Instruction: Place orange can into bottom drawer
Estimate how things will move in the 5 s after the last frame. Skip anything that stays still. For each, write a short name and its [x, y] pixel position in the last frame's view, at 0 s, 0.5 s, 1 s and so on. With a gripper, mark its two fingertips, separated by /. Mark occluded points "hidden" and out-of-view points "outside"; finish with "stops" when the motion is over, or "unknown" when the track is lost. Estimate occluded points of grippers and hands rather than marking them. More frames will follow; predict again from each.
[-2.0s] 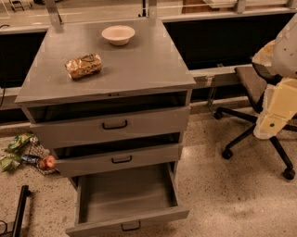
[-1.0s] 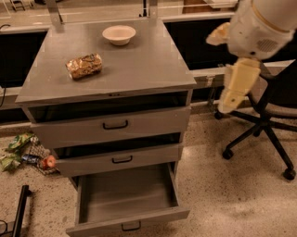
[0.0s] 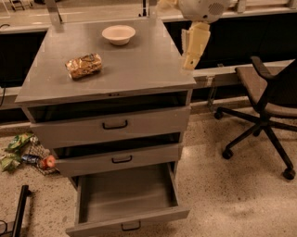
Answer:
robot gripper: [186, 73]/[157, 8] [171, 70]/[143, 12] [151, 71]/[124, 22] [126, 73]/[101, 31] [108, 73]/[90, 31] [101, 70]/[91, 29] [95, 67]/[93, 27] [91, 66]/[97, 31] [87, 66]/[100, 34] [84, 74]/[97, 42] [87, 73]/[98, 36]

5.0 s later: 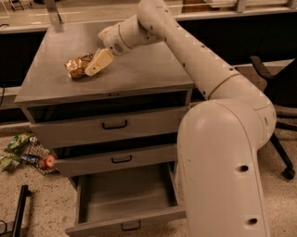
orange can: [84, 66] [84, 66] [84, 66] [84, 66] [84, 66] [83, 65] [80, 63] [83, 60] [85, 57] [87, 61] [84, 74]
robot gripper: [87, 73]/[98, 36] [89, 71]/[99, 32] [92, 70]/[101, 32] [92, 72]/[98, 37] [89, 75]/[94, 42] [86, 72]/[90, 46] [82, 69]/[87, 51] [85, 66]/[90, 48] [89, 64]/[92, 45] [91, 69]/[95, 48] [89, 83]/[96, 62]

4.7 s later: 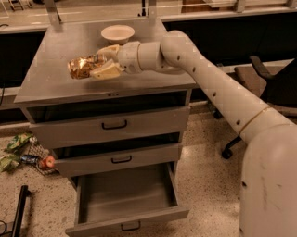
orange can: [88, 66] [82, 77] [76, 74] [70, 66] [73, 93] [83, 133] [90, 149] [94, 166] [102, 188] [111, 196] [114, 199]
robot gripper: [91, 74]/[97, 53] [88, 87]/[95, 67] [84, 85]/[92, 64] [78, 79]/[89, 56] [81, 105]/[93, 82] [90, 144]/[102, 122] [96, 160]/[108, 138] [99, 176]/[111, 155] [107, 197]/[116, 178] [115, 204]/[122, 188] [117, 206]/[125, 190]

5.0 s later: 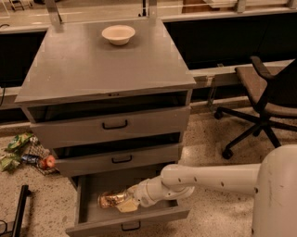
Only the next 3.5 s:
orange can: [114, 199] [121, 201] [124, 200] [125, 196] [124, 194] [124, 203] [117, 203] [110, 200]
robot gripper: [117, 206]/[125, 190] [124, 209]/[128, 194] [127, 208]/[130, 194] [127, 203]/[132, 190] [126, 201]/[132, 188] [126, 208]/[139, 184] [130, 214]/[141, 191] [134, 218]/[141, 200]

